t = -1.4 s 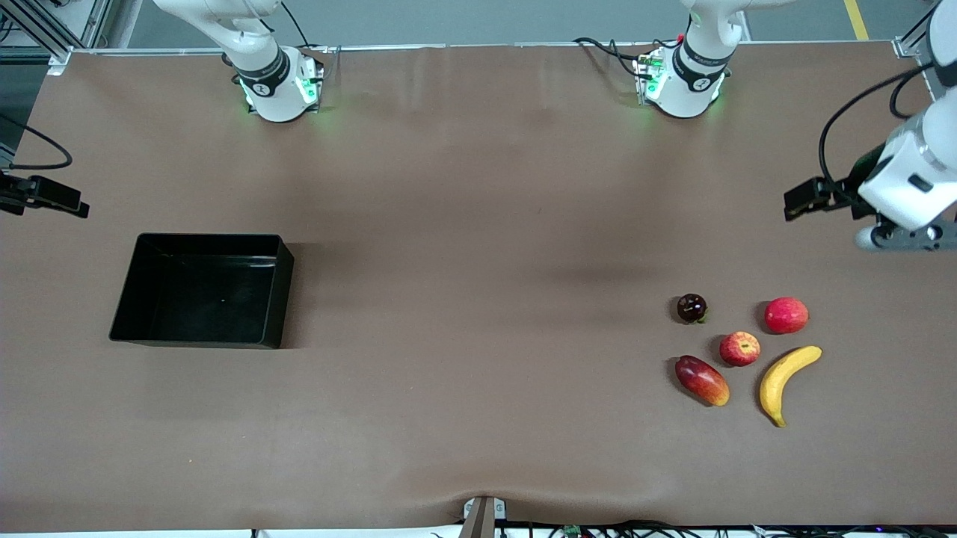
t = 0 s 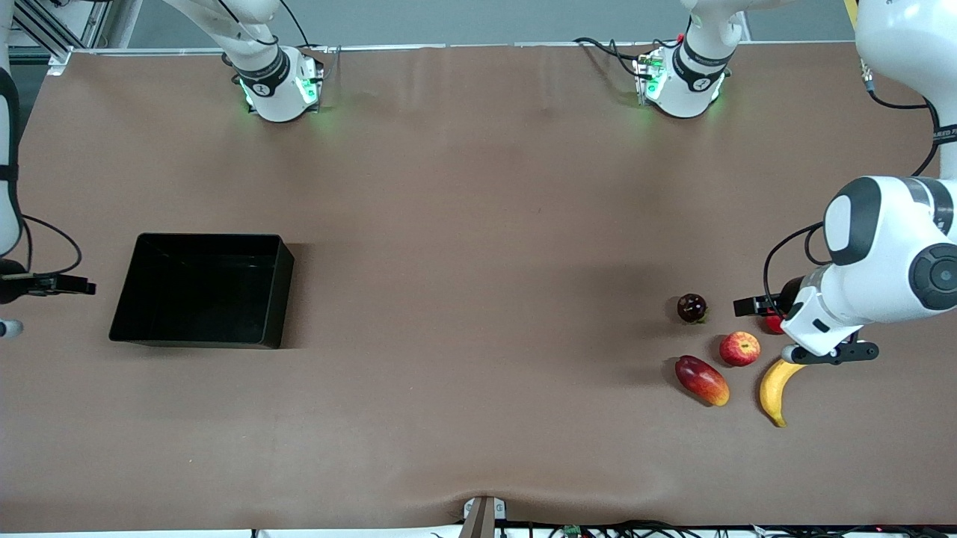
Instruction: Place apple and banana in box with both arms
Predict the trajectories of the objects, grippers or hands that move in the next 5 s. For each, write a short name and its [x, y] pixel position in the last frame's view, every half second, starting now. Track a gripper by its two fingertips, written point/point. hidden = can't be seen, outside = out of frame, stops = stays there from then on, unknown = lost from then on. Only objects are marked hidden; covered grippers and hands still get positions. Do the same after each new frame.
black box: [202, 290] [202, 290] [202, 290] [208, 289] [230, 287] [252, 284] [330, 284] [418, 281] [466, 281] [496, 284] [499, 284]
robot's left gripper: [738, 311]/[786, 307] [751, 319]/[800, 315] [749, 327]/[796, 323] [741, 333]/[787, 329] [733, 337]/[777, 333] [725, 339]/[767, 336] [723, 339]/[766, 336] [725, 348]/[766, 344] [721, 349]/[757, 346] [727, 352]/[757, 349] [738, 337]/[772, 335]
robot's right gripper: [44, 290]/[89, 289] [79, 291]/[120, 289] [110, 283]/[135, 282] [130, 283]/[132, 283] [132, 279]/[135, 279] [177, 284]/[179, 284] [253, 286]/[255, 286] [343, 280]/[345, 279] [393, 275]/[396, 274] [428, 272]/[431, 272] [413, 275]/[439, 276]

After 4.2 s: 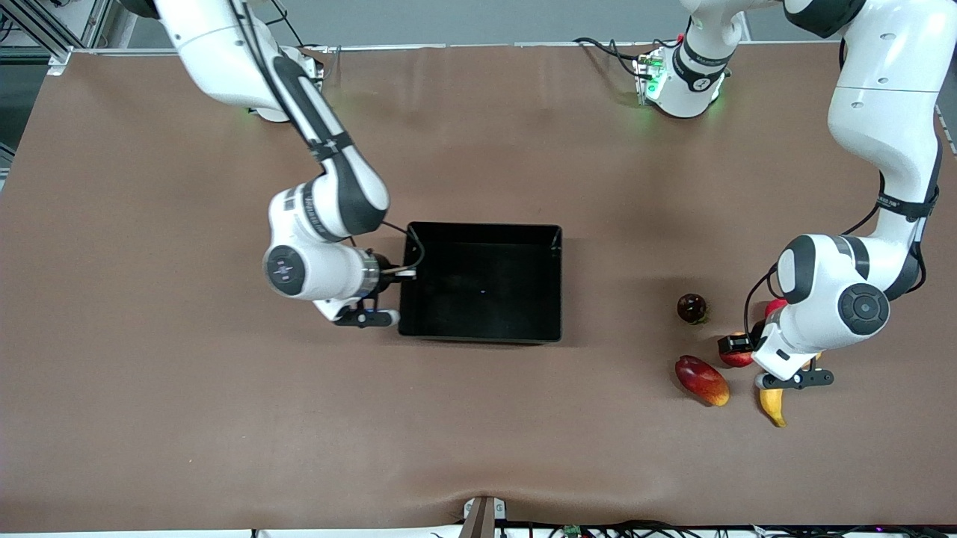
black box: [480, 282] [499, 284] stops
red-yellow apple: [739, 348] [745, 353] hidden hidden hidden [555, 271] hidden hidden hidden [540, 267] [540, 267]
robot's left gripper: [723, 350]/[753, 347] [736, 354]/[766, 351] [714, 321]/[749, 318] [596, 271]/[631, 270] [539, 251]/[571, 253] [529, 263]/[559, 265] [524, 265]/[553, 266] [519, 267]/[558, 268] [531, 283]/[575, 282] [657, 313]/[707, 321] [759, 346]/[809, 364]
robot's right gripper: [408, 274]/[410, 274] [427, 272]/[434, 272] [395, 273]/[430, 274] [289, 275]/[333, 280] [177, 261]/[227, 271] [85, 226]/[141, 231] [80, 187]/[135, 191] [44, 199]/[105, 202] [43, 200]/[105, 200] [46, 192]/[108, 192] [32, 190]/[96, 189]

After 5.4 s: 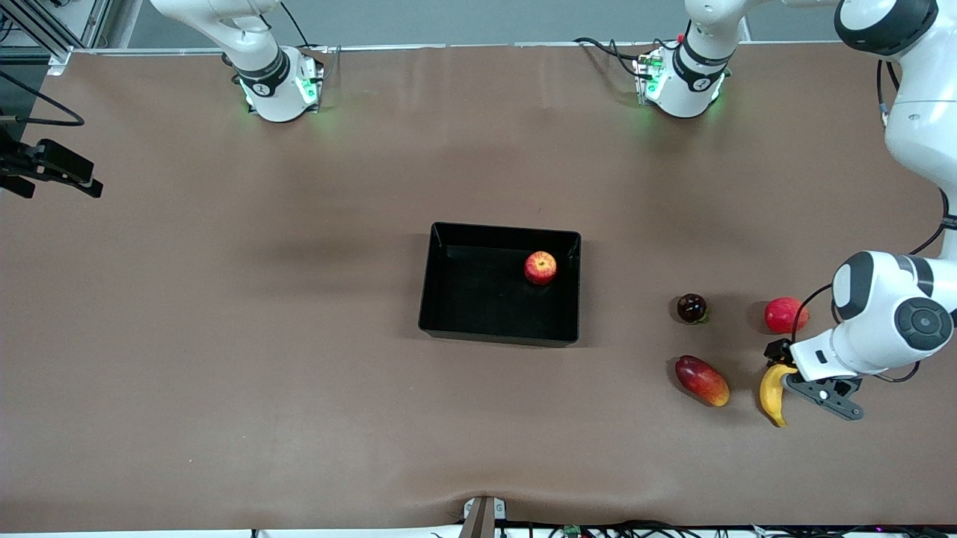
yellow banana: [785, 383] [785, 383] [796, 393] [815, 411] [741, 380] [665, 349] [586, 314] [509, 278] [477, 274] stops
robot's left gripper: [772, 364]/[815, 386] [762, 364]/[798, 383] [774, 372]/[789, 381] [801, 391]/[817, 404] [789, 369]/[808, 383] [676, 337]/[694, 347] [567, 296]/[585, 303] [485, 262]/[501, 268] [464, 266]/[478, 272] [459, 272]/[473, 278] [461, 275]/[475, 280]

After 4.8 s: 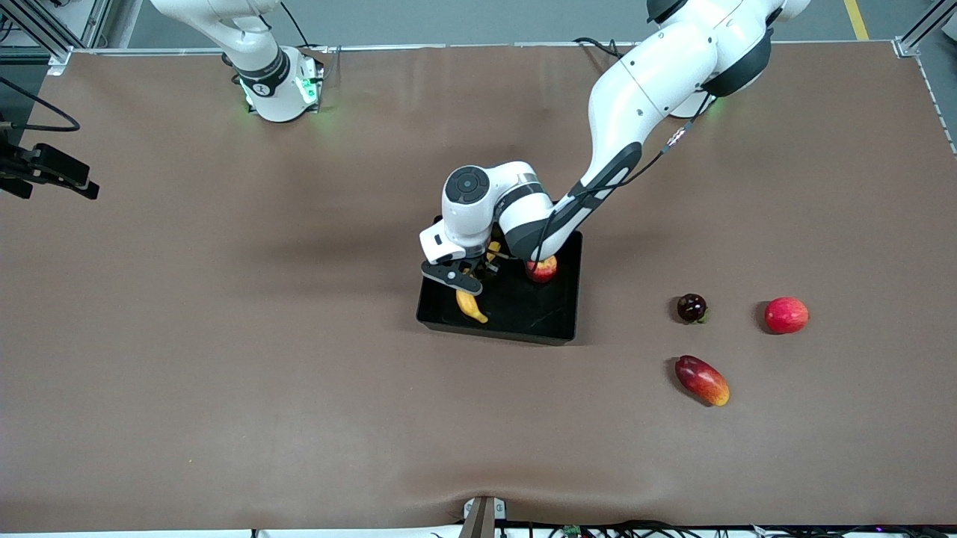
robot's left gripper: [460, 274]/[473, 279] [462, 280]/[487, 289] [455, 280]/[494, 292] [511, 289]/[561, 293] [639, 302]/[690, 291] [723, 279]/[779, 273] [768, 236]/[833, 227] [782, 226]/[847, 216] [774, 208]/[838, 200] [776, 173]/[840, 171] [783, 164]/[848, 164]

